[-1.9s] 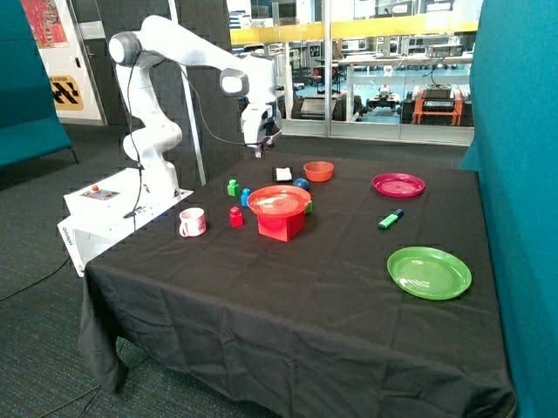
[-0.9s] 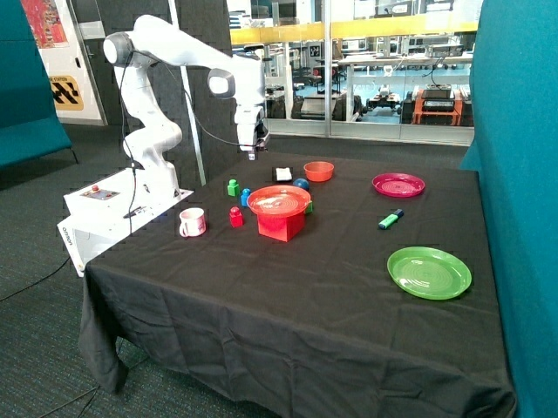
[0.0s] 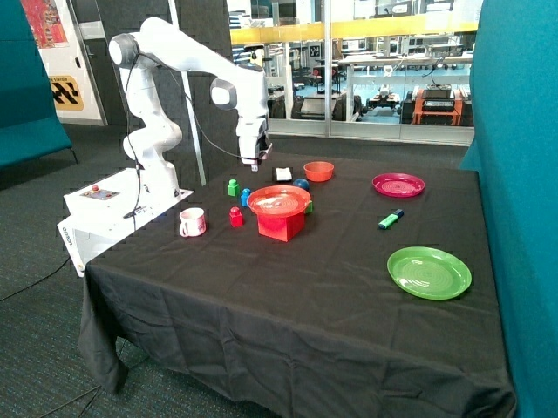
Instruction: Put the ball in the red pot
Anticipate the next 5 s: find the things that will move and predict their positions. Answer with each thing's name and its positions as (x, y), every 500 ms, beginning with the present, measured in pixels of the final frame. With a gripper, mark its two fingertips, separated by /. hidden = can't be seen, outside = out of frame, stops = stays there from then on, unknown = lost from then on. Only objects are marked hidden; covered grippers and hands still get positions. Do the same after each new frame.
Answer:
gripper: (256, 170)/(259, 166) (261, 174)/(263, 169) (268, 177)/(270, 173) (273, 179)/(274, 175) (272, 182)/(274, 178) (274, 183)/(274, 179) (277, 183)/(277, 180) (278, 185)/(279, 181) (280, 186)/(280, 183) (278, 188)/(279, 185) (278, 189)/(278, 187)

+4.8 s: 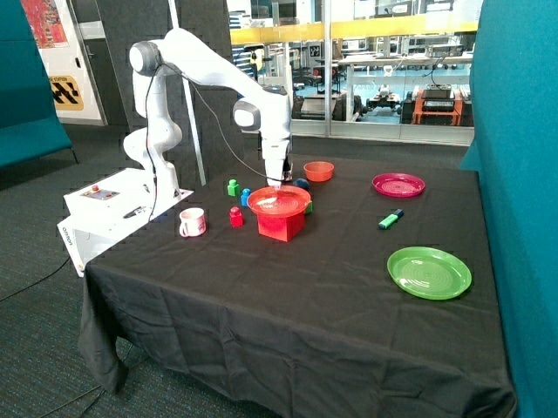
red-orange plate: (279, 201) (278, 201) (275, 202) (277, 202) (278, 199) (281, 192) (283, 185) (285, 179) (287, 178) (289, 186) (284, 197)
gripper: (278, 188)/(278, 186) (277, 190)/(278, 188) (277, 189)/(277, 189) (277, 189)/(277, 189) (279, 182)/(279, 182) (281, 171)/(281, 171) (283, 165)/(283, 165) (287, 159)/(287, 159) (292, 153)/(293, 153) (293, 163)/(293, 162) (288, 174)/(288, 174)

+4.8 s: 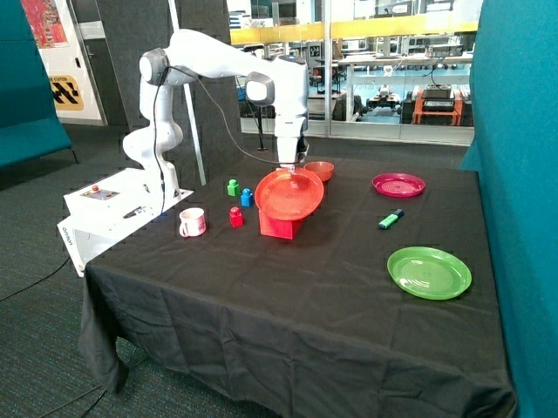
red-orange plate: (289, 194) (276, 202) (262, 209) (247, 216) (236, 226) (226, 236) (224, 243) (224, 248) stops
gripper: (291, 171)/(291, 170) (281, 178)/(281, 178) (266, 182)/(266, 182) (251, 190)/(251, 190) (239, 200)/(239, 199) (232, 210)/(232, 210) (231, 217)/(231, 216) (232, 222)/(232, 222) stops

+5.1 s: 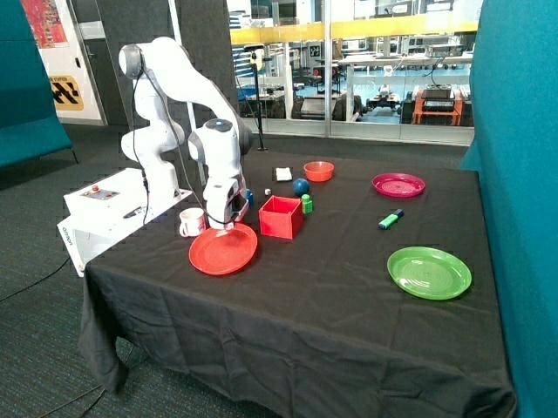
gripper: (231, 225)/(231, 225) (230, 226)/(230, 226) (232, 227)/(232, 226) (232, 226)/(233, 225) (231, 218)/(233, 215) (238, 208)/(240, 204) (248, 200)/(251, 193) (254, 189)/(257, 179) (266, 180)/(267, 170) (279, 175)/(278, 166) (286, 173)/(284, 164)

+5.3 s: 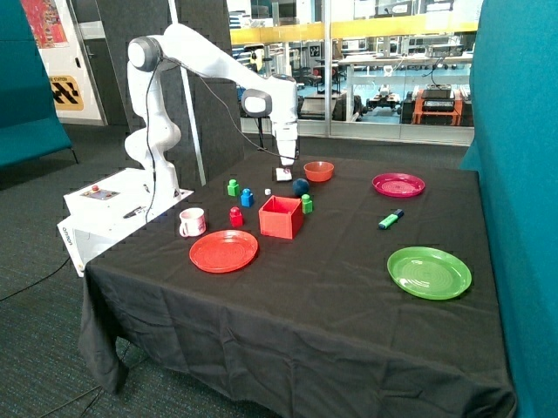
gripper: (287, 173)/(284, 164) (287, 175)/(285, 167) (290, 176)/(287, 168) (293, 178)/(290, 170) (295, 180)/(292, 172) (298, 182)/(295, 173) (300, 183)/(298, 175) (301, 183)/(298, 175) (301, 185)/(298, 177) stops

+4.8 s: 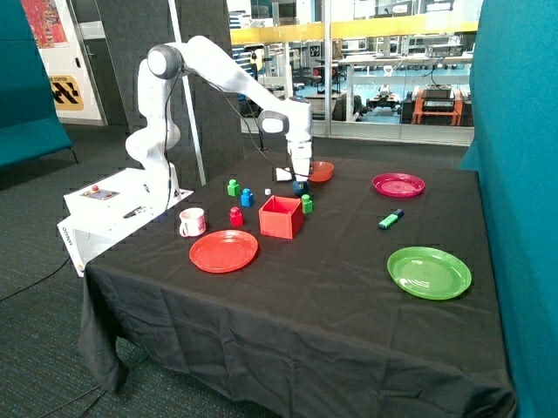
blue ball: (301, 187) (301, 187) (301, 187) (301, 187) (301, 187) (300, 187) (299, 185) (299, 179) (298, 171) (295, 161) (293, 157)
gripper: (301, 188)/(299, 179) (301, 189)/(299, 181) (302, 190)/(300, 182) (302, 190)/(300, 182) (301, 189)/(299, 184) (300, 189)/(299, 184) (300, 185)/(299, 183) (299, 180)/(299, 178) (298, 171)/(297, 169) (295, 161)/(294, 159) (290, 155)/(290, 153)

